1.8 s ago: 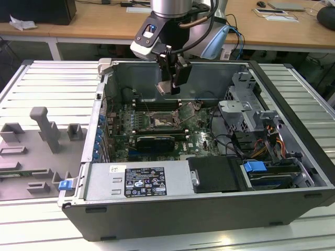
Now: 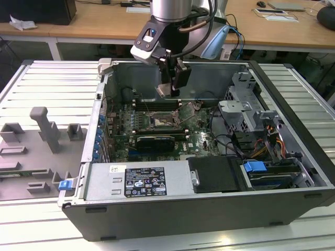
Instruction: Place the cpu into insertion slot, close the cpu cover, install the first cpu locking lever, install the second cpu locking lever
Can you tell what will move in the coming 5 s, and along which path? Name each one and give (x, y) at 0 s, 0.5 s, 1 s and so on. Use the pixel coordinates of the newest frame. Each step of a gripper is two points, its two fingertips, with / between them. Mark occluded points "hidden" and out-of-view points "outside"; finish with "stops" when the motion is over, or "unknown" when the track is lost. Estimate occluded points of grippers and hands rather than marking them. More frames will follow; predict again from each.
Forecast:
silver CPU chip: (166, 90) (166, 91) (166, 92) (166, 93) (166, 94) (166, 95) (165, 96) (165, 97) stops
gripper: (175, 105)/(167, 94) (175, 106)/(167, 95) (174, 108)/(166, 96) (174, 109)/(167, 98) (174, 111)/(167, 99) (174, 111)/(168, 100) (174, 112)/(168, 100) (173, 112)/(168, 100) (173, 113)/(168, 101) stops

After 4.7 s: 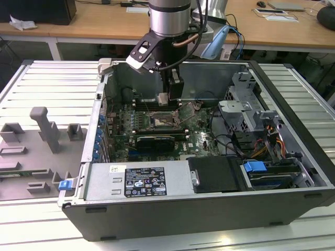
gripper: (173, 114)/(168, 103) (173, 115)/(169, 103) (172, 116)/(169, 104) (172, 117)/(169, 105) (172, 117)/(169, 105) (172, 117)/(169, 105) (172, 118)/(169, 106) (172, 118)/(169, 106) (172, 118)/(169, 107) stops

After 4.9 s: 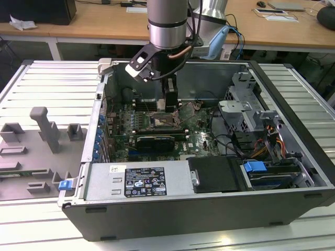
silver CPU chip: (164, 105) (164, 106) (164, 108) (164, 109) (163, 110) (163, 111) (163, 113) stops
gripper: (170, 120)/(168, 109) (170, 123)/(168, 111) (170, 124)/(167, 112) (170, 124)/(167, 113) (169, 124)/(167, 113) (169, 126)/(167, 115) (169, 127)/(167, 116) stops

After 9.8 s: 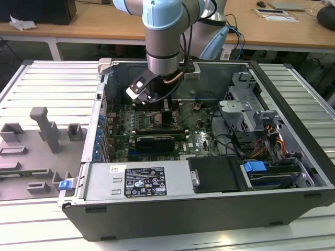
gripper: (167, 134)/(165, 121) (167, 133)/(165, 122) (167, 133)/(165, 122) (167, 133)/(165, 120) (167, 132)/(165, 119) (167, 129)/(166, 122) (166, 125)/(166, 125) stops

